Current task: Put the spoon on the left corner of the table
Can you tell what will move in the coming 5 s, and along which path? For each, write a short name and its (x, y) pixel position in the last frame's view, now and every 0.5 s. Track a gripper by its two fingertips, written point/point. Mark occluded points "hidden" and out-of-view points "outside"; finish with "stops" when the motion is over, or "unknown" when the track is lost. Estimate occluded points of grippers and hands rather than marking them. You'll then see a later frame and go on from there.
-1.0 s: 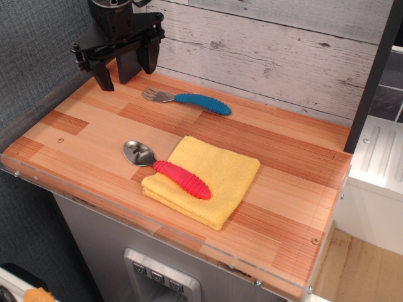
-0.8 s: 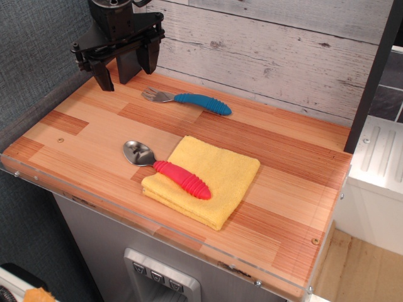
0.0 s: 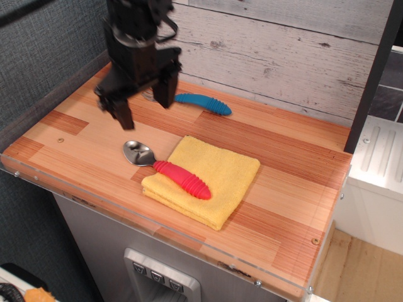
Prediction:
red-handled spoon: (167, 170) (167, 170) (167, 170) (167, 170) (167, 170) (167, 170) (169, 167) (161, 157) (152, 133) (123, 129) (92, 132)
black robot gripper: (128, 129)/(166, 107) (160, 156)/(193, 129) (189, 181)/(219, 149) (181, 187)/(211, 156) (179, 193)/(208, 164) (179, 193)/(204, 169) (183, 189)/(199, 174) (175, 177)/(191, 162) (166, 151)/(181, 137) (147, 138)/(153, 126) (120, 136)/(122, 123)

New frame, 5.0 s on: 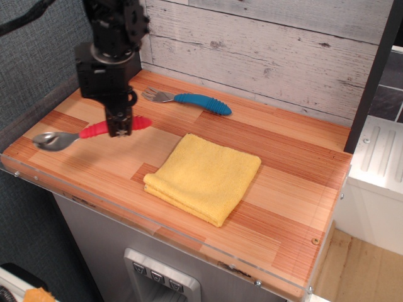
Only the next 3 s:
red-handled spoon: (92, 132) (85, 131) (79, 130) (77, 134) (76, 139) stops
black robot gripper: (120, 136)/(122, 123) (112, 134)/(114, 122) (105, 133)/(106, 121) (102, 138)/(103, 120) (99, 143)/(101, 118) (101, 126)/(113, 98) (116, 128)/(144, 103)

